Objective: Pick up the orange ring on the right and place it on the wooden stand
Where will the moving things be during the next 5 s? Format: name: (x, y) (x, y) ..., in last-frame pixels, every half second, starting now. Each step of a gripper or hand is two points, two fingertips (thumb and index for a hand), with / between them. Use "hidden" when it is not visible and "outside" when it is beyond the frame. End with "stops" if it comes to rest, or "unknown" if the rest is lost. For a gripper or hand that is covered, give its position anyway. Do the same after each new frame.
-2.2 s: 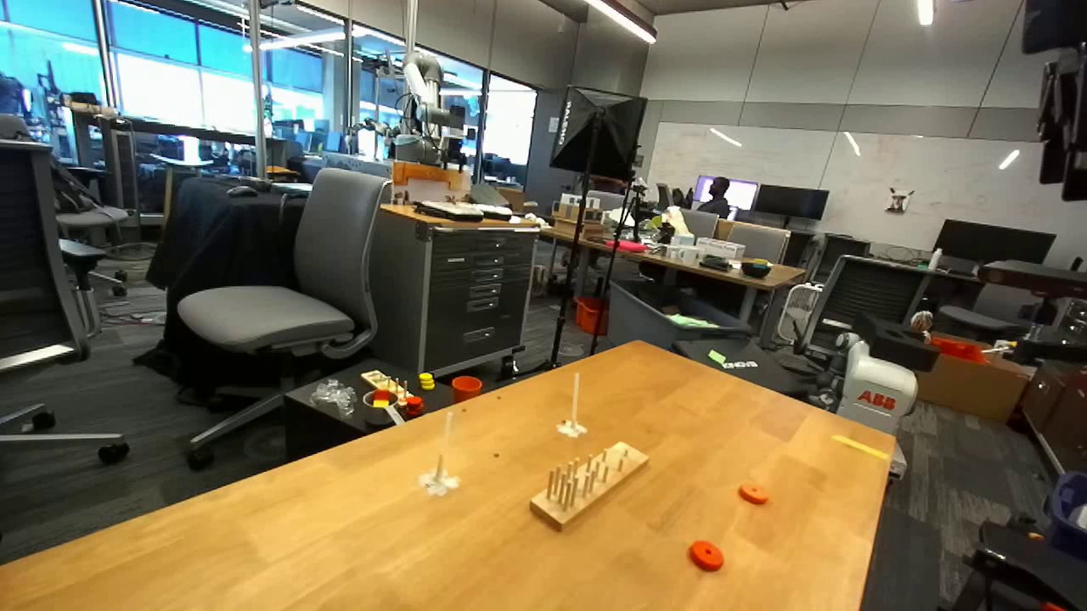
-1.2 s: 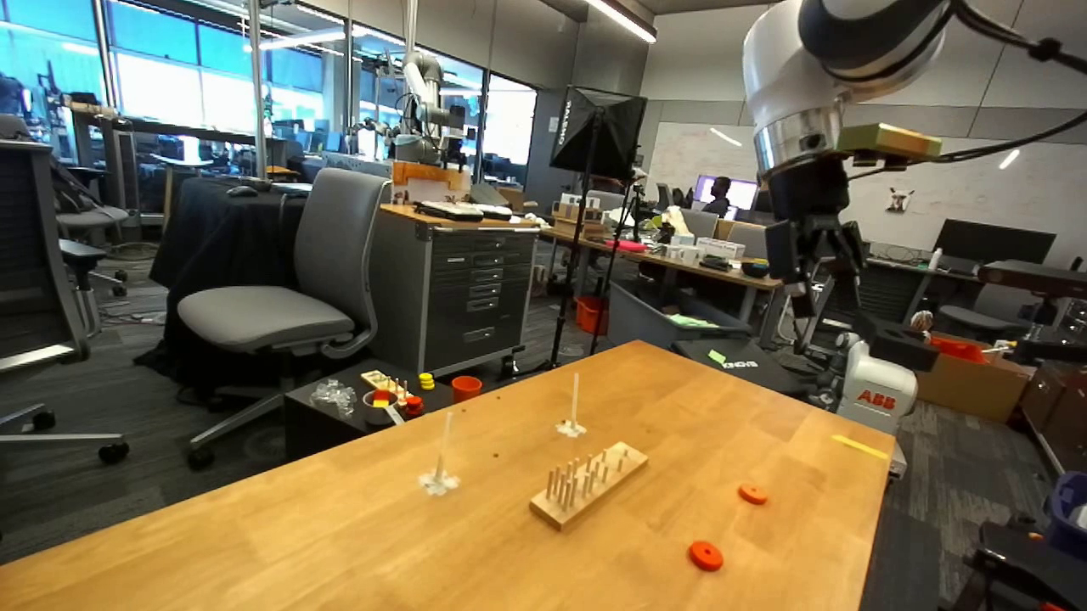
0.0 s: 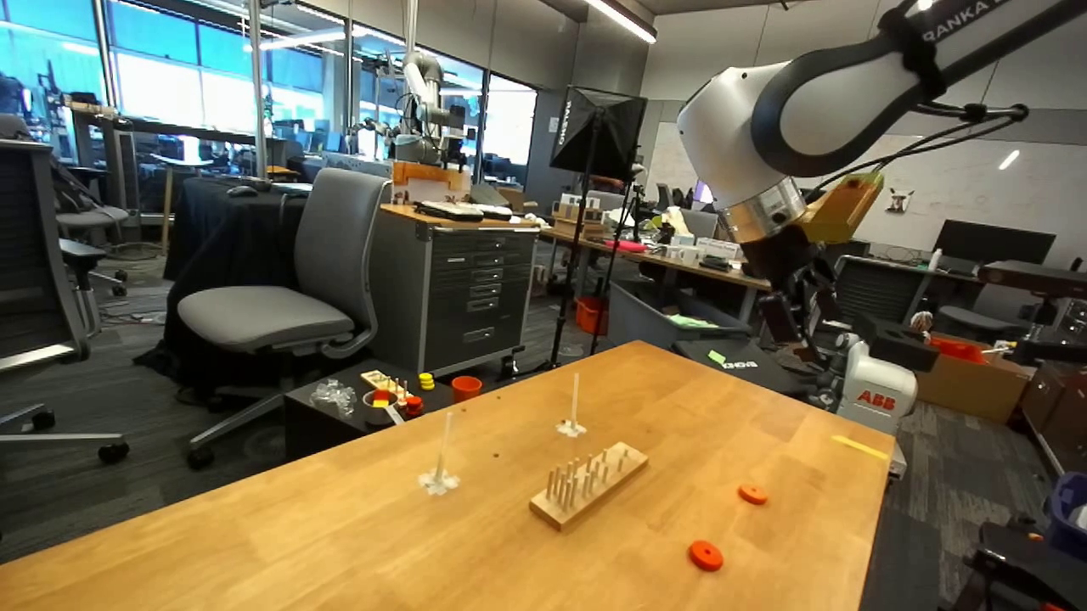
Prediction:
gripper: (832, 319)/(811, 357) (834, 317)/(821, 360) (777, 372)/(769, 404) (737, 410)/(723, 426) (725, 417)/(710, 434) (730, 428)/(708, 446) (745, 456)/(723, 480) (747, 461)/(725, 485) (750, 464)/(728, 489) (762, 475)/(740, 500) (765, 486)/(748, 507)

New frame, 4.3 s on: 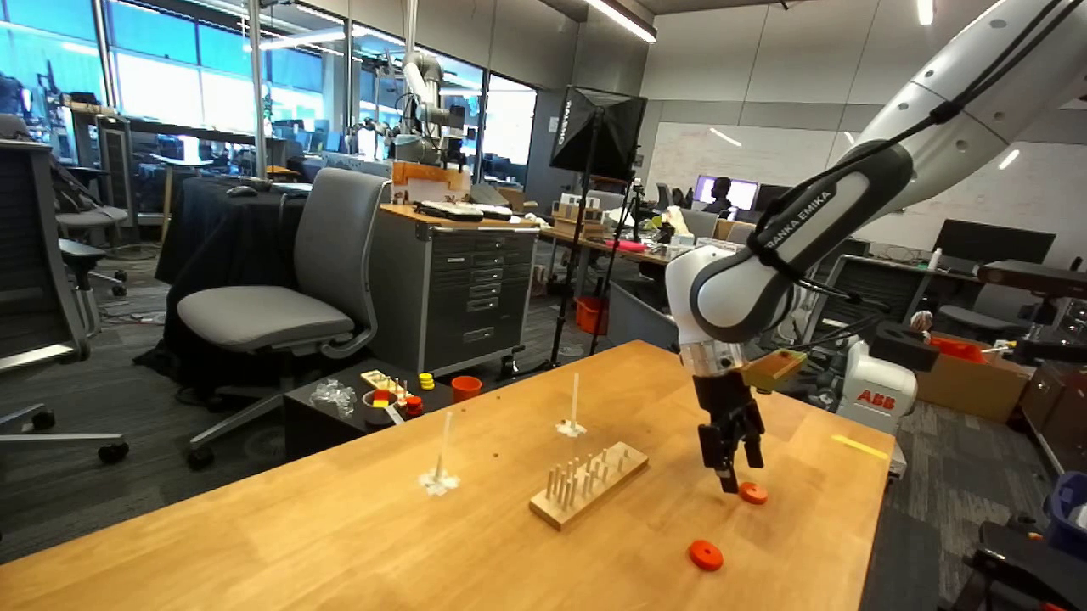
orange ring: (752, 494) (754, 492) (756, 491) (751, 494) (731, 493) (682, 471) (642, 450) (626, 446) (618, 449) (617, 457) (619, 458)
white VR controller: hidden hidden hidden hidden (1080, 333) (1044, 378) (1033, 409) (1037, 417) (1045, 420) (1058, 424) (1064, 421)
operator's hand: outside outside outside outside (1082, 326)/(1063, 338) (1047, 375)/(1018, 379) (1036, 406)/(1007, 409) (1042, 416)/(1011, 418) (1050, 420)/(1018, 422) (1063, 424)/(1031, 427) (1069, 423)/(1037, 424)
gripper: (756, 468)/(734, 492) (766, 483)/(745, 509) (762, 489)/(751, 503) (758, 487)/(749, 499) (740, 491)/(730, 501) (692, 469)/(677, 477) (649, 444)/(630, 450) (638, 449)/(617, 454) (630, 445)/(609, 450) (630, 454)/(609, 460) (631, 455)/(610, 461)

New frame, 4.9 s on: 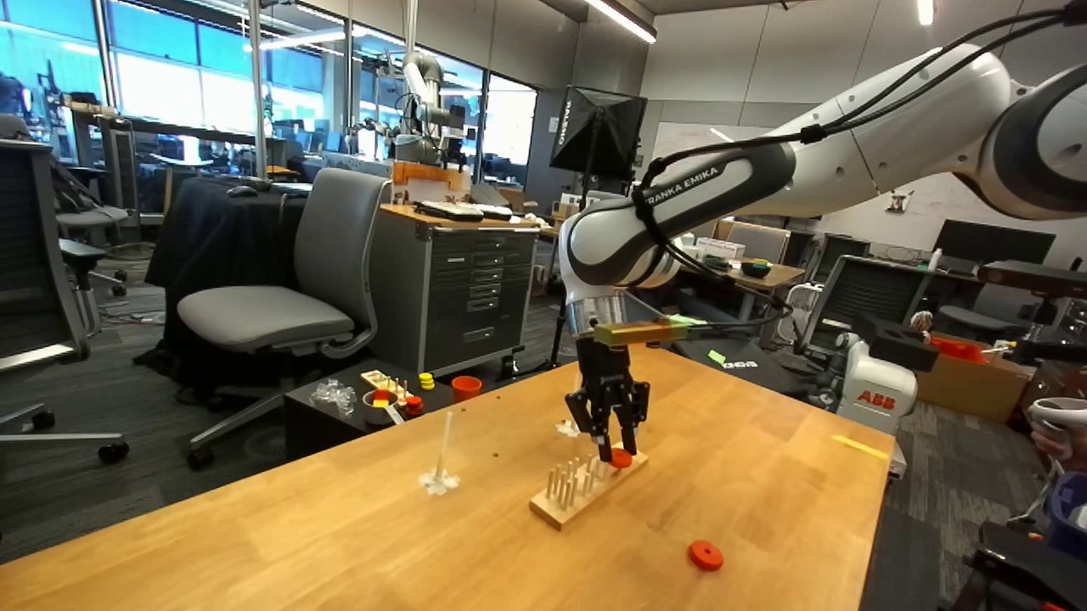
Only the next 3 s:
operator's hand: (1068, 423)/(1036, 424) (1073, 422)/(1041, 424) (1074, 407)/(1045, 408) (1074, 352)/(1052, 362) (1075, 312)/(1056, 328) outside (1070, 304)/(1053, 302)
gripper: (631, 455)/(610, 461) (635, 454)/(614, 460) (642, 459)/(616, 467) (646, 442)/(601, 454) (643, 424)/(601, 436) (640, 398)/(599, 406) (656, 390)/(615, 396)

